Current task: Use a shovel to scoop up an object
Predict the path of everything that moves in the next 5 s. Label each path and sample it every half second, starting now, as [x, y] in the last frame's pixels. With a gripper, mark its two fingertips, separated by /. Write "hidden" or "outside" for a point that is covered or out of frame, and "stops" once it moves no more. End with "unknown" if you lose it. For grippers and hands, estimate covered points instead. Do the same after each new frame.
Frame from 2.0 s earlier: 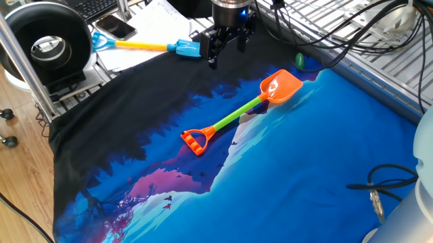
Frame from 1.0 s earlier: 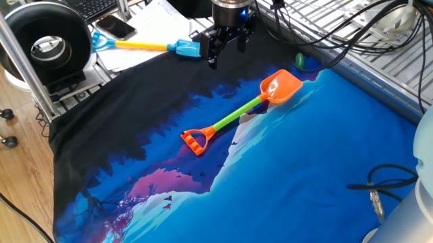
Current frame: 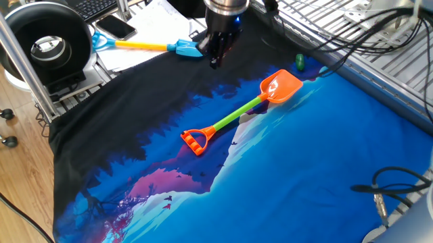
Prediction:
gripper: [214, 68]/[215, 67] [221, 69]/[223, 66] [228, 73]/[224, 61] [235, 83]/[223, 67] [237, 90]/[223, 74] [234, 91]/[220, 75] [224, 86]/[211, 68] [222, 82]/[208, 64] [231, 84]/[212, 64] [243, 96]/[220, 78] [252, 113]/[229, 97]

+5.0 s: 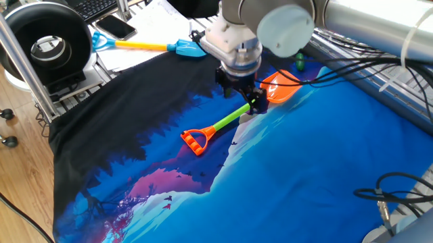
orange toy shovel with green shaft: [244, 110] [244, 110] [244, 110] [244, 110] [246, 114] [251, 115] [248, 113] [246, 106] [250, 102] [256, 101] [258, 99]
gripper: [252, 113]/[229, 97] [250, 117]/[228, 101] [249, 121]/[228, 106] [246, 128]/[230, 115] [241, 131]/[232, 124] [243, 130]/[237, 125] [241, 127]/[235, 122] [240, 120]/[233, 115] [246, 115]/[239, 110] [254, 113]/[247, 108] [255, 110]/[248, 106]

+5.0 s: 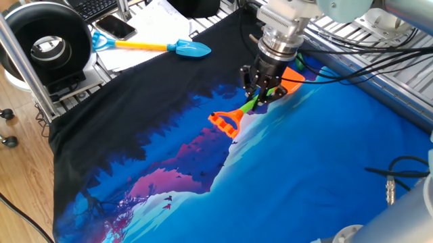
orange toy shovel with green shaft: [258, 99] [257, 99] [258, 98] [261, 98] [266, 97] [268, 95] [268, 93] [268, 92] [271, 88] stops
gripper: [255, 110]/[248, 106] [253, 109]/[247, 105] [256, 108]/[251, 104] [258, 109]/[254, 105] [262, 108]/[258, 105] [263, 104]/[259, 102] [261, 102]/[259, 100] [262, 101]/[259, 99] [266, 95]/[263, 93] stops

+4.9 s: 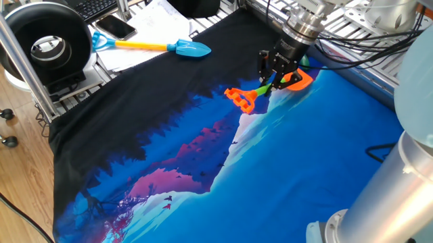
orange toy shovel with green shaft: [269, 87] [271, 87] [275, 86] [280, 85] [283, 83] [288, 81] [291, 80] [293, 79] [292, 80] [288, 81] [287, 80]
small green toy cucumber: [305, 61] [306, 61] [308, 61] [312, 60] [314, 59] hidden hidden hidden hidden hidden hidden
gripper: [264, 95]/[262, 93] [265, 95]/[263, 94] [271, 94]/[268, 93] [275, 92]/[272, 91] [279, 90]/[276, 89] [283, 89]/[280, 87] [285, 88]/[283, 86] [288, 86]/[286, 85] [287, 87]/[286, 86] [281, 88]/[280, 87] [281, 88]/[280, 87]

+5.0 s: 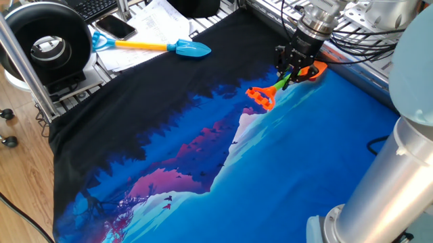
small green toy cucumber: hidden hidden hidden hidden hidden hidden [314, 56] [314, 57] [307, 64] [311, 68] [311, 75]

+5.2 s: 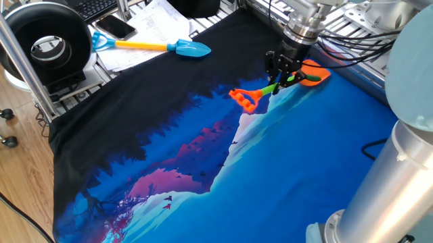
orange toy shovel with green shaft: [281, 84] [272, 87] [265, 88] [266, 89] [269, 90] [273, 90] [275, 91] [273, 95] [271, 97] stops
small green toy cucumber: [311, 78] [305, 82] [300, 83] [302, 86] [307, 88] [312, 89] [314, 90] [311, 97] [309, 99] [304, 98] [301, 97]
gripper: [272, 93]/[272, 92] [263, 94]/[262, 93] [254, 96]/[253, 95] [253, 97]/[253, 97] [254, 98]/[254, 98] [258, 97]/[258, 97] [259, 99]/[259, 99] [256, 101]/[256, 101] [254, 104]/[252, 97] [257, 107]/[251, 91] [256, 105]/[253, 98]

